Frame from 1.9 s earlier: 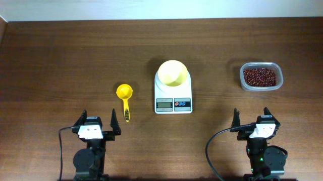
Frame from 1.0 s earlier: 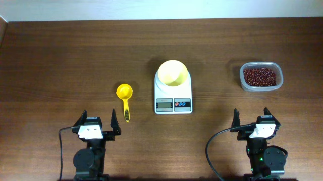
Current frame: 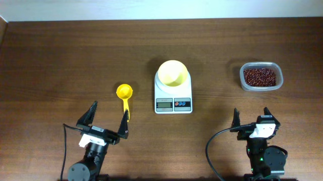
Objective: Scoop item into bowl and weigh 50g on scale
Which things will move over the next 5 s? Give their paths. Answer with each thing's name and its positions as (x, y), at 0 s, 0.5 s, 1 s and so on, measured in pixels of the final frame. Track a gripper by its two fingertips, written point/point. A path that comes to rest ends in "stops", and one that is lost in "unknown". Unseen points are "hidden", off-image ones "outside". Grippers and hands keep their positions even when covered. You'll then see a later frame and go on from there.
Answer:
yellow measuring scoop: (125, 98) (125, 98) (125, 98) (125, 98) (125, 98) (125, 98) (125, 98) (126, 98) (126, 102) (125, 97) (121, 76)
robot's left gripper: (97, 101)/(126, 110) (93, 95)/(122, 100) (103, 95)/(128, 93) (112, 106)/(134, 103) (116, 109)/(137, 106) (118, 108)/(136, 105) (125, 106)/(135, 104) (125, 110)/(134, 108) (128, 113)/(131, 112) (129, 109)/(129, 109) (131, 83)/(131, 83)

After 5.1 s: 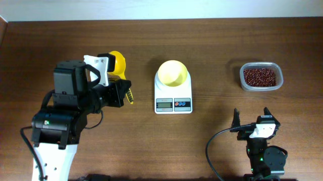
yellow measuring scoop: (120, 71) (133, 67) (153, 62) (160, 36) (189, 41) (199, 46) (203, 54) (206, 62) (211, 72) (218, 81) (219, 84)
robot's left gripper: (130, 83)/(130, 83) (142, 81)/(142, 81) (163, 82)/(163, 82) (166, 43)/(166, 43) (209, 56)/(209, 56) (215, 59)/(215, 59) (214, 60)/(214, 60) (200, 76)/(219, 69) (161, 87)/(186, 90) stops
robot's right gripper: (237, 109)/(264, 109) (216, 122)/(240, 104) (207, 109)/(218, 87) (220, 77)/(216, 81) (216, 68)/(209, 73) (214, 69)/(211, 71) (213, 69)/(213, 69) (214, 69)/(214, 69) (240, 87)/(240, 87) (232, 98)/(232, 98) (223, 92)/(223, 92)

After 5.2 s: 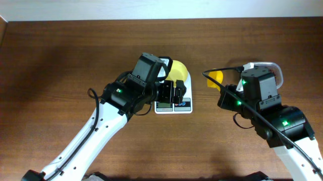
yellow measuring scoop: (218, 82) (216, 79) (225, 70) (248, 58) (255, 61) (254, 62) (254, 62) (253, 64) (253, 66) stops
robot's left gripper: (161, 87)/(185, 90) (161, 89)/(185, 92) (169, 105)/(169, 105) (179, 105)/(179, 105) (177, 102)/(177, 102) (177, 102)/(177, 102) (177, 103)/(177, 103) (177, 104)/(177, 104) (177, 104)/(177, 104) (177, 104)/(177, 104) (175, 106)/(175, 106)
robot's right gripper: (223, 91)/(223, 91) (222, 88)/(222, 88) (220, 84)/(220, 84) (264, 70)/(264, 71) (260, 73)/(260, 73) (260, 73)/(260, 73) (260, 73)/(260, 73) (260, 75)/(260, 75) stops

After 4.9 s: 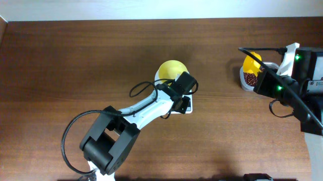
yellow measuring scoop: (253, 66) (249, 71) (245, 76) (246, 63) (247, 49) (249, 34) (250, 26) (244, 37) stops
robot's left gripper: (177, 104)/(177, 104) (157, 97)/(158, 97) (83, 97)/(107, 90) (80, 99)/(111, 90) (80, 99)/(111, 90) (80, 99)/(111, 90) (80, 99)/(111, 90) (80, 99)/(111, 90) (80, 99)/(111, 90) (76, 99)/(107, 89) (102, 78)/(131, 74)
robot's right gripper: (260, 76)/(260, 76) (256, 84)/(256, 85) (252, 86)/(252, 86) (252, 70)/(252, 70) (256, 53)/(256, 53) (254, 49)/(254, 49) (255, 40)/(255, 40) (249, 47)/(249, 47) stops

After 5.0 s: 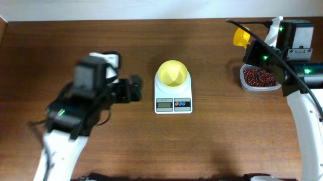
robot's left gripper: (111, 81)/(139, 80) (161, 100)/(161, 100) (162, 101)/(162, 101) (168, 88)/(168, 88) (178, 97)/(178, 97) (176, 102)/(176, 102) stops
robot's right gripper: (249, 48)/(249, 48) (249, 48)/(249, 48) (249, 48)/(249, 48) (250, 42)/(250, 42) (249, 45)/(250, 45) (249, 46)/(249, 46) (249, 46)/(249, 46) (249, 46)/(249, 46) (249, 47)/(249, 47) (249, 47)/(249, 47) (249, 51)/(249, 51)

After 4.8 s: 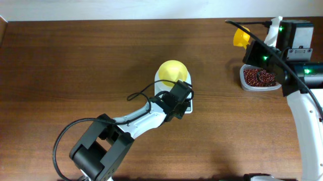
yellow measuring scoop: (243, 40) (242, 44) (236, 31) (239, 18) (236, 24) (242, 23) (250, 22) (256, 22) (249, 31) (247, 32) (250, 30)
robot's left gripper: (177, 104)/(177, 104) (132, 47)/(132, 47) (111, 46)/(128, 46) (119, 51)/(121, 51) (110, 56)/(133, 57) (116, 58)/(135, 60) (79, 60)/(110, 58) (36, 68)/(64, 57) (104, 74)/(128, 71) (172, 92)/(172, 92) (181, 99)/(181, 99)
robot's right gripper: (249, 49)/(249, 49) (248, 53)/(248, 53) (244, 41)/(244, 41) (246, 30)/(246, 30) (243, 35)/(243, 35) (243, 34)/(243, 34) (250, 38)/(250, 38) (263, 33)/(263, 33) (255, 43)/(256, 43) (253, 41)/(253, 41) (253, 39)/(253, 39)

